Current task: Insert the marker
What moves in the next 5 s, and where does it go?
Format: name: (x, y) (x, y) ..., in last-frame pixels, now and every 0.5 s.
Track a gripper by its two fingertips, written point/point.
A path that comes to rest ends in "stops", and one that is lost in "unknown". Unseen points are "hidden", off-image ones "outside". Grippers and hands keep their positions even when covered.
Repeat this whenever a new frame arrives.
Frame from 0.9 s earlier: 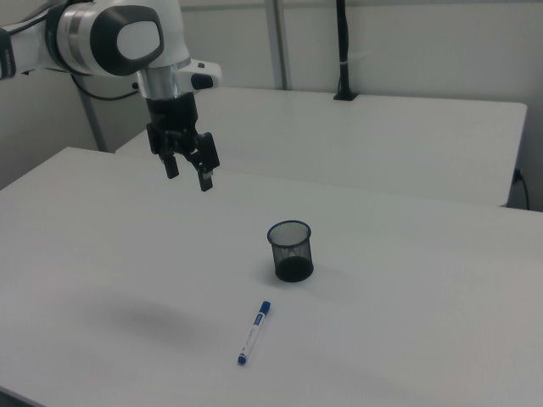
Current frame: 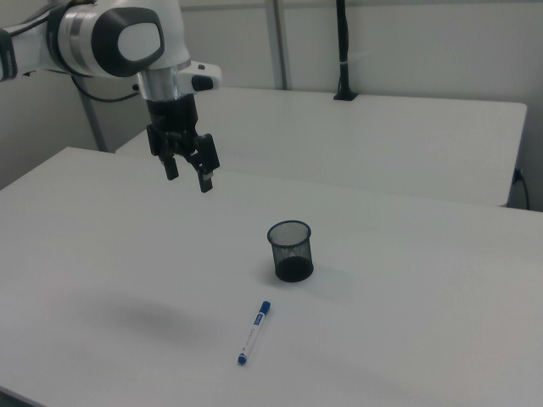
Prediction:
blue and white marker: (254, 333) (254, 333) (254, 333) (253, 333) (249, 333) (245, 317) (241, 281) (261, 235) (289, 190) (295, 194) (300, 197)
black mesh pen cup: (291, 251) (291, 251) (291, 251) (291, 251) (291, 251) (291, 251) (291, 251) (291, 251) (290, 251) (285, 249) (279, 247)
gripper: (207, 190)/(176, 179) (225, 214)/(194, 203) (252, 273)/(221, 265) (272, 301)/(242, 294) (271, 309)/(252, 306) (267, 308)/(259, 307) (264, 269)/(256, 268) (265, 190)/(258, 189) (305, 157)/(298, 157) (325, 172)/(318, 171) (316, 171)/(309, 170)

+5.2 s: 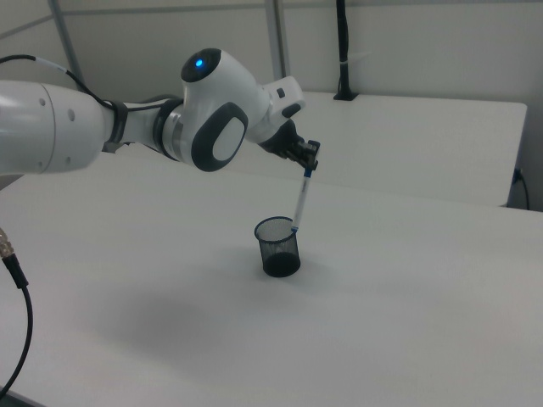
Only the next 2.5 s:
blue and white marker: (302, 198) (293, 206) (284, 214) (281, 222) (282, 230) (282, 239)
gripper: (315, 166)/(308, 165) (297, 159)/(291, 157) (287, 164)/(280, 162) (291, 165)/(283, 163) (286, 169)/(276, 167) (232, 176)/(199, 164)

